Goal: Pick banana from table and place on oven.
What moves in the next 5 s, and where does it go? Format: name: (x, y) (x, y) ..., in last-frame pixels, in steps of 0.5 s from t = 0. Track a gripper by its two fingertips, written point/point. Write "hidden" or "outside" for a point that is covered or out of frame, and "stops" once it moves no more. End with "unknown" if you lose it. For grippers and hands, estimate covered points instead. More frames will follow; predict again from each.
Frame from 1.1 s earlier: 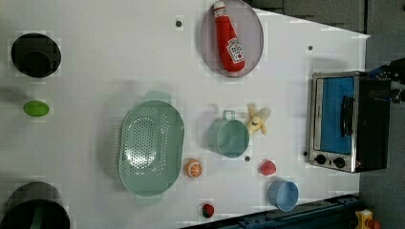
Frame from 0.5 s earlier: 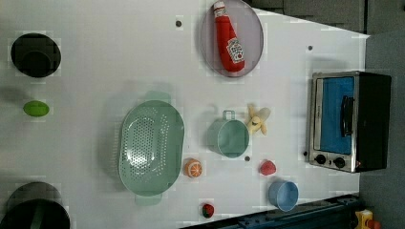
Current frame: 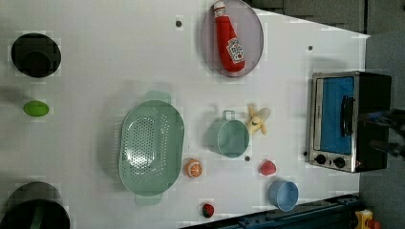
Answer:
peeled plush banana: (258, 120) (258, 120) (258, 120) (257, 129) (258, 133) (283, 128) (308, 123) (351, 119) (392, 118) (388, 129) (384, 137)
black robot gripper: (359, 118)/(370, 144) (313, 116)/(327, 139) (270, 115)/(287, 135) (255, 119)/(270, 136) (252, 122)/(266, 136) (279, 115)/(292, 128) (305, 109)/(318, 121) (350, 105)/(362, 118) (393, 104)/(403, 118) (386, 117)/(397, 127) (382, 125)/(394, 135)

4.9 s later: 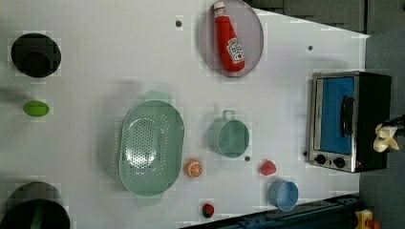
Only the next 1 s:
peeled plush banana: (385, 137) (380, 134) (375, 131)
black robot gripper: (381, 126)/(393, 135) (387, 121)/(398, 136) (394, 115)/(403, 137)

